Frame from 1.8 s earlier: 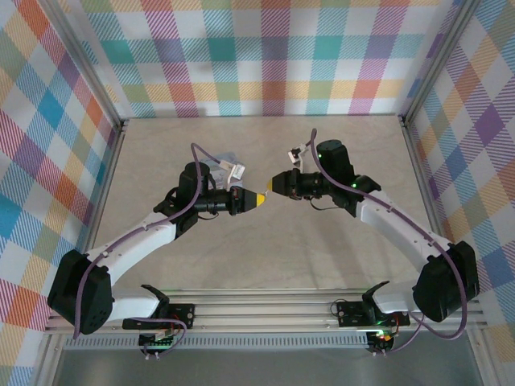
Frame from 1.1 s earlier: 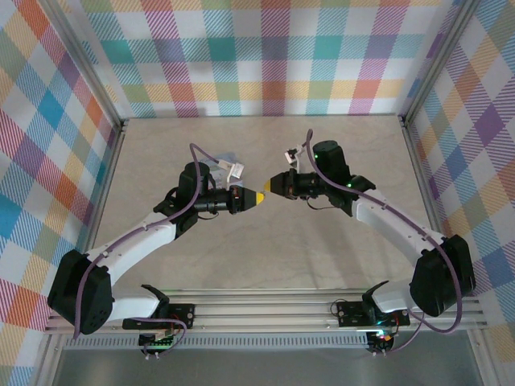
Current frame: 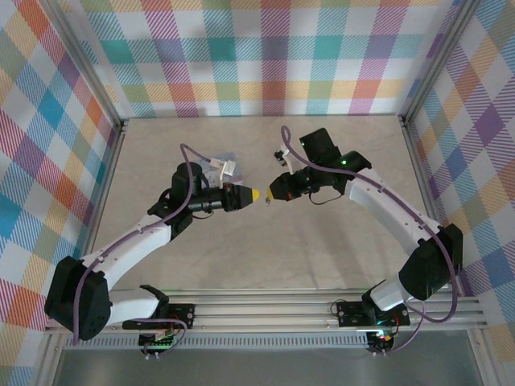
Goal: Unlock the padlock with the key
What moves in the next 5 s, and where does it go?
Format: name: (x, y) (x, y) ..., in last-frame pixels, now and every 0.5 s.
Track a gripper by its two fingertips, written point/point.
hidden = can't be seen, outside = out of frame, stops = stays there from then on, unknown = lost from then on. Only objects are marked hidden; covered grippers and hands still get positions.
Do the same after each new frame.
small silver keys on ring: (268, 200) (267, 201) (265, 201) (264, 202) (262, 201) (259, 200) (257, 197) (256, 195) (256, 195) (257, 198) (259, 200)
robot's left gripper: (254, 192)/(258, 193) (260, 195)/(262, 197) (262, 197)/(263, 198) (262, 200)/(263, 200) (260, 200)/(260, 200) (255, 194)/(255, 194) (252, 192)/(252, 192) (252, 193)/(252, 193) (249, 196)/(253, 196) (248, 197)/(254, 199) (255, 201)/(259, 202)
robot's right gripper: (270, 194)/(270, 193) (266, 197)/(266, 197) (265, 197)/(265, 196) (265, 196)/(265, 196) (266, 197)/(266, 197) (265, 196)/(268, 195) (264, 187)/(268, 188) (258, 191)/(259, 192) (257, 191)/(258, 191) (260, 194)/(260, 194) (259, 196)/(260, 196)

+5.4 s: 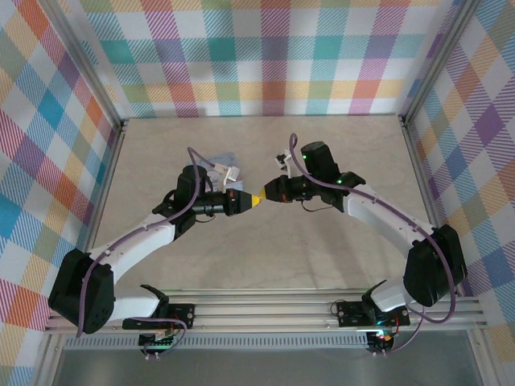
small silver keys on ring: (260, 200) (259, 201) (255, 196) (254, 193) (255, 192) stops
robot's left gripper: (257, 199)/(257, 199) (255, 198)/(255, 198) (254, 196)/(254, 196) (247, 189)/(247, 189) (251, 190)/(251, 190) (253, 188)/(253, 188) (254, 183)/(254, 183) (254, 183)/(254, 183) (254, 183)/(254, 183) (255, 182)/(255, 182) (251, 186)/(251, 186)
robot's right gripper: (261, 195)/(261, 195) (260, 195)/(261, 195) (262, 196)/(262, 196) (263, 196)/(265, 196) (258, 195)/(261, 196) (266, 190)/(268, 191) (265, 183)/(267, 184) (264, 181)/(266, 182) (262, 183)/(264, 185) (262, 184)/(264, 186) (267, 177)/(268, 179)

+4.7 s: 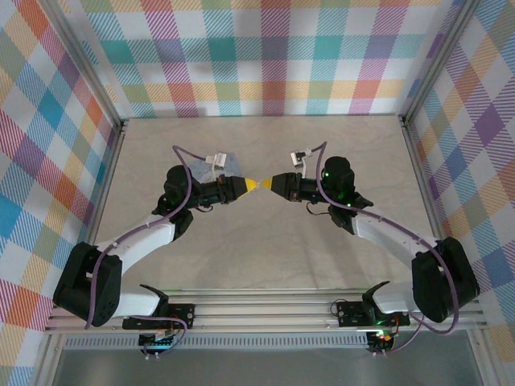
small silver keys on ring: (257, 186) (256, 191) (248, 191) (248, 191) (248, 191) (249, 191) (256, 192) (260, 197) (262, 197) (264, 196) (230, 185)
robot's left gripper: (254, 183)/(254, 183) (252, 191)/(252, 191) (245, 192)/(245, 192) (245, 192)/(245, 192) (246, 193)/(246, 193) (244, 191)/(249, 194) (238, 192)/(248, 196) (252, 188)/(257, 190) (257, 191)/(261, 192) (260, 191)/(260, 191) (224, 180)/(225, 180)
robot's right gripper: (264, 183)/(266, 184) (262, 181)/(264, 183) (255, 185)/(259, 189) (252, 187)/(256, 191) (250, 188)/(252, 190) (251, 189)/(251, 189) (259, 186)/(260, 186) (263, 188)/(263, 188) (263, 188)/(264, 188) (263, 187)/(264, 187) (258, 171)/(270, 175)

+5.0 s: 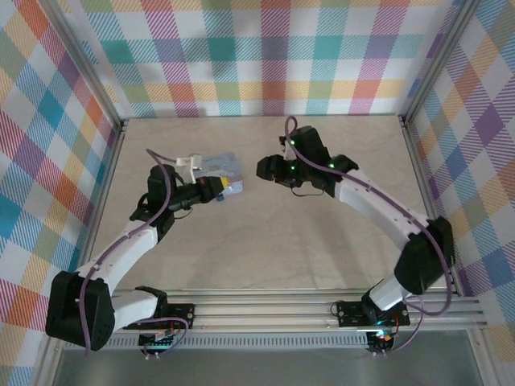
small silver keys on ring: (230, 185) (176, 191) (196, 191) (216, 191) (232, 196) (245, 204) (248, 203) (249, 201) (249, 196) (252, 191) (254, 192)
light blue tin box: (215, 177) (215, 177) (230, 179) (245, 180) (251, 181) stops
small teal padlock: (220, 196) (220, 196) (234, 198) (249, 200) (254, 201) stops
robot's left gripper: (225, 181)/(225, 181) (172, 185)/(172, 185) (192, 188)/(192, 188) (223, 188)/(223, 188) (215, 185)/(215, 185) (243, 199)/(243, 199) (248, 201)/(248, 201) (249, 199)/(249, 199) (239, 191)/(244, 192) (247, 187)/(250, 186) (251, 192)/(253, 191)
robot's right gripper: (258, 171)/(270, 175) (238, 161)/(252, 163) (238, 170)/(250, 173) (266, 183)/(280, 186) (276, 179)/(289, 182) (261, 187)/(268, 189) (253, 189)/(256, 191) (249, 194)/(249, 194) (251, 189)/(252, 189) (253, 186)/(253, 186) (254, 184)/(254, 184)

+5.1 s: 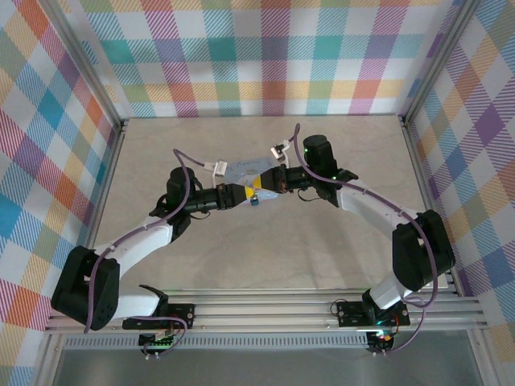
small silver keys on ring: (254, 192) (254, 191) (245, 203) (235, 215) (228, 225) (228, 226) (227, 227) (226, 229) (227, 229) (225, 212) (223, 210)
light blue tin box: (251, 181) (251, 181) (251, 181) (251, 181) (251, 181) (251, 179) (251, 178) (252, 177) (246, 167) (245, 165) (248, 168)
small teal padlock: (254, 201) (254, 201) hidden hidden hidden hidden hidden hidden (239, 183) (237, 183) (240, 186)
robot's left gripper: (251, 193)/(253, 193) (252, 192)/(252, 192) (241, 209)/(241, 209) (228, 222)/(228, 222) (226, 227)/(226, 227) (225, 229)/(225, 229) (224, 231)/(225, 231) (223, 231)/(223, 231) (225, 232)/(225, 232) (222, 210)/(222, 210) (219, 213)/(219, 213)
robot's right gripper: (254, 184)/(254, 184) (254, 183)/(254, 183) (257, 186)/(265, 189) (251, 211)/(265, 211) (251, 200)/(264, 200) (248, 200)/(262, 199) (246, 201)/(260, 200) (248, 200)/(257, 199) (255, 196)/(255, 196) (239, 168)/(252, 165) (241, 167)/(249, 165)

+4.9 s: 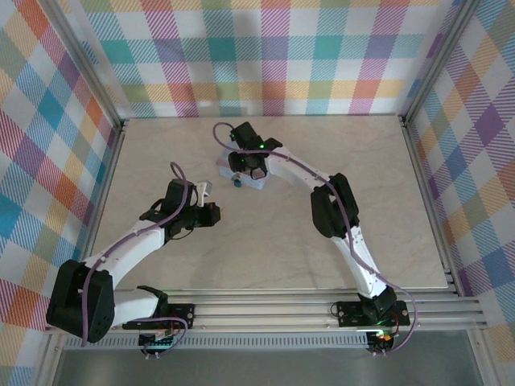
small silver keys on ring: (222, 210) (224, 211) (226, 215) (227, 217) (231, 220) (237, 213) (240, 204) stops
light blue tin box: (245, 165) (263, 182) (275, 187) stops
small teal padlock: (237, 183) (253, 198) (267, 206) hidden hidden hidden hidden hidden hidden hidden hidden
robot's left gripper: (219, 213)/(219, 213) (221, 215)/(221, 215) (223, 218)/(223, 218) (223, 222)/(223, 222) (227, 221)/(227, 221) (234, 213)/(235, 213) (240, 207)/(240, 207) stops
robot's right gripper: (236, 163)/(245, 161) (259, 186)/(266, 184) (269, 192)/(280, 187) (261, 208)/(278, 207) (262, 206)/(278, 207) (251, 197)/(263, 201) (243, 202)/(254, 208) (243, 198)/(253, 205) (242, 196)/(252, 204) (239, 192)/(246, 200) (242, 197)/(242, 198)

